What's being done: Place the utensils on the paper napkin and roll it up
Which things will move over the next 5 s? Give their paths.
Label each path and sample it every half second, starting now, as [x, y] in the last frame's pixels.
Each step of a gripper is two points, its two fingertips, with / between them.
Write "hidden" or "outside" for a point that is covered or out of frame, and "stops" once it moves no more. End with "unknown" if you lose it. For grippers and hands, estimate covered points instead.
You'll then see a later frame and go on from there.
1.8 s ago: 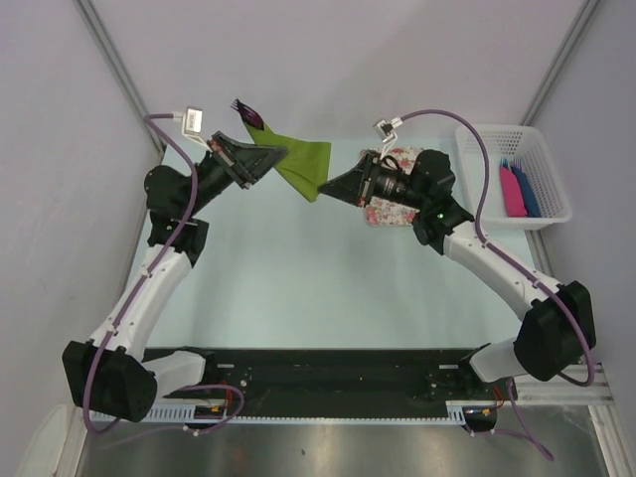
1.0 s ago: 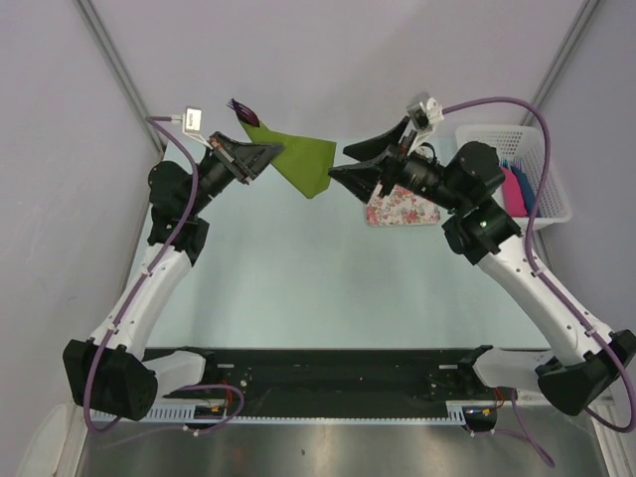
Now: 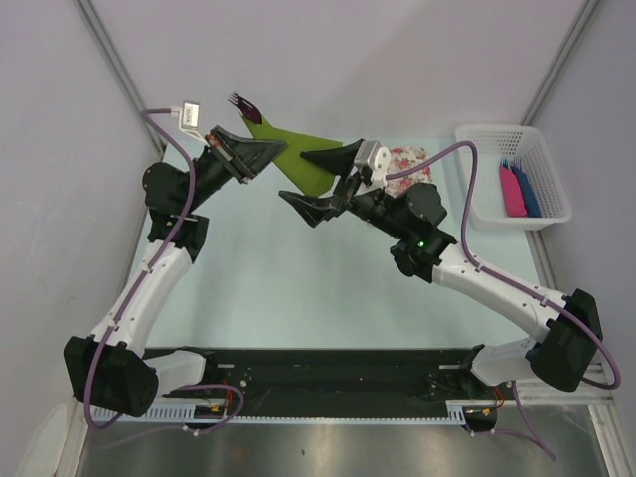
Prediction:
green paper napkin: [300, 156] [297, 151] [293, 150] [289, 153] [287, 155] [288, 156] [285, 158] [283, 156] [285, 151] [287, 153] [293, 158]
purple metal fork: [275, 139] [277, 136] [278, 137] [278, 137] [279, 139] [285, 138] [282, 141] [281, 137] [285, 131] [287, 132] [293, 139]
dark metal knife: [271, 142] [273, 139] [274, 139] [273, 140] [275, 142] [279, 142] [276, 145] [275, 142] [278, 136] [280, 137] [287, 143]
robot's left gripper: [285, 141]/[285, 141] [288, 138]/[288, 138] [291, 139]/[291, 139] [291, 139]/[291, 139] [294, 142]/[294, 142] [296, 145]/[296, 145] [290, 139]/[294, 150] [294, 143]/[296, 149] [294, 145]/[294, 146] [295, 147]/[295, 148] [302, 154]/[302, 155]
robot's right gripper: [281, 189]/[301, 153] [287, 179]/[310, 146] [286, 175]/[307, 144] [289, 173]/[297, 157] [287, 173]/[292, 161] [287, 171]/[288, 169] [286, 171]/[288, 169] [284, 171]/[285, 169] [283, 163]/[284, 162] [286, 166]/[287, 163] [299, 181]/[307, 167]

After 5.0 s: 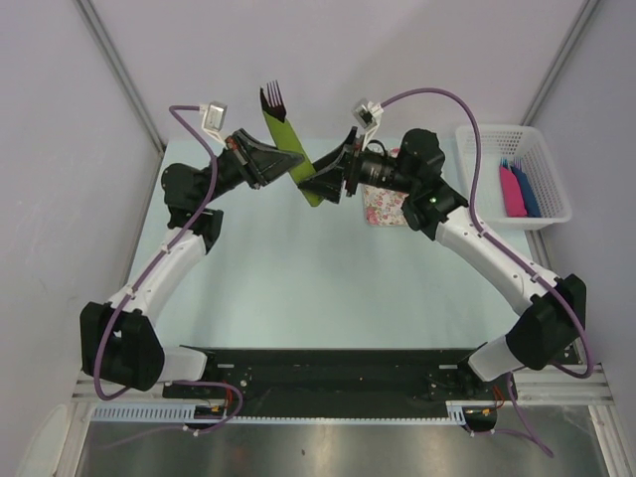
green paper napkin: [293, 158] [295, 156] [297, 158] [297, 158] [300, 160] [302, 161] [304, 163] [303, 162] [307, 164] stops
purple metal fork: [293, 139] [295, 138] [295, 136] [295, 136] [298, 138] [301, 140] [303, 142] [303, 141] [308, 143] [310, 144] [313, 145]
dark metal knife: [287, 143] [289, 142] [289, 140] [289, 140] [292, 142] [295, 143] [298, 145] [298, 144] [302, 146] [304, 146] [307, 147]
robot's left gripper: [303, 154]/[303, 155] [306, 158]/[306, 159] [301, 150]/[301, 150] [304, 152]/[304, 152] [306, 153]/[306, 154] [308, 155]/[308, 156] [310, 155]/[310, 156] [310, 156]/[310, 157] [316, 160]/[316, 161] stops
robot's right gripper: [298, 183]/[306, 169] [300, 201]/[303, 194] [326, 203]/[338, 181] [337, 174]/[340, 170] [331, 179]/[334, 176] [329, 182]/[330, 182] [330, 188]/[330, 188] [340, 187]/[345, 184] [317, 179]/[326, 161] [311, 191]/[313, 187] [314, 197]/[316, 190]

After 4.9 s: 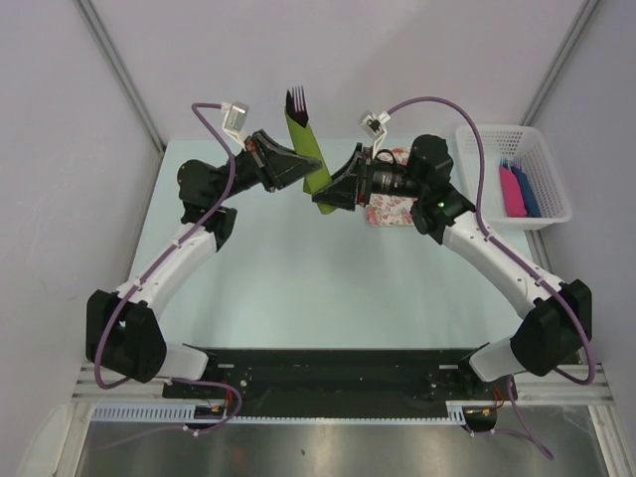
green paper napkin: [311, 164] [315, 164] [318, 160] [321, 164] [321, 165] [321, 164] [323, 165] [323, 164] [321, 157] [319, 154] [323, 150]
purple metal fork: [313, 145] [316, 143] [319, 141] [322, 144] [322, 145] [324, 145] [326, 146] [326, 145] [323, 138] [321, 135] [327, 131]
dark metal knife: [307, 147] [310, 146] [313, 143] [316, 146] [316, 147] [318, 147] [320, 148] [320, 147] [318, 140] [316, 137] [320, 134]
robot's left gripper: [320, 159]/[320, 160] [323, 159]/[323, 160] [326, 157]/[326, 158] [328, 159]/[328, 160] [328, 161]/[328, 161] [327, 159]/[328, 160] [329, 161]/[329, 162] [330, 161]/[330, 162] [328, 151]/[328, 152] stops
robot's right gripper: [313, 196]/[315, 190] [321, 180]/[327, 169] [317, 186]/[318, 184] [318, 192]/[319, 189] [318, 193]/[318, 193] [317, 195]/[319, 192] [320, 200]/[320, 199] [323, 198]/[323, 198] [327, 191]/[335, 183] [323, 185]/[329, 178] [322, 181]/[322, 181]

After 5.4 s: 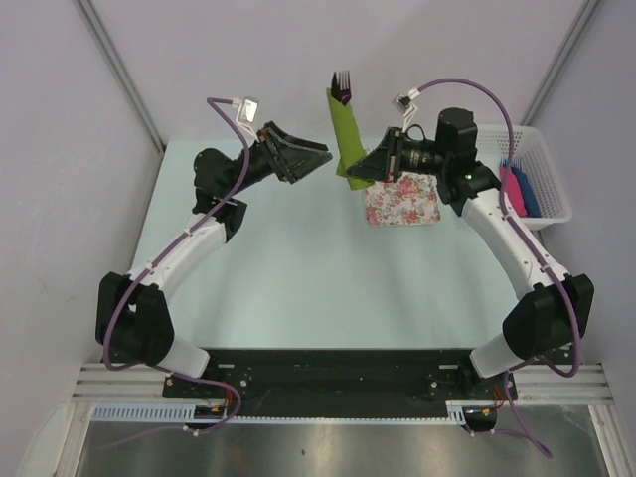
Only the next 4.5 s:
green paper napkin: [350, 142] [449, 134] [489, 160] [487, 181] [482, 189] stops
purple metal fork: [353, 126] [453, 121] [493, 148] [488, 172] [483, 181] stops
dark metal knife: [348, 127] [449, 122] [489, 149] [485, 173] [480, 182] stops
robot's left gripper: [327, 147]/[331, 154] [327, 158]/[334, 169] [326, 167]/[335, 180] [327, 172]/[336, 183] [330, 179]/[339, 186] [331, 178]/[340, 183] [331, 177]/[339, 181] [330, 175]/[338, 178] [329, 173]/[338, 176] [276, 141]/[296, 143]
robot's right gripper: [349, 171]/[349, 171] [438, 160]/[438, 160] [490, 181]/[490, 181] [486, 205]/[486, 205] [479, 207]/[479, 207] [478, 205]/[480, 207] [473, 200]/[487, 205] [479, 196]/[497, 199] [479, 182]/[500, 185] [453, 126]/[480, 125]

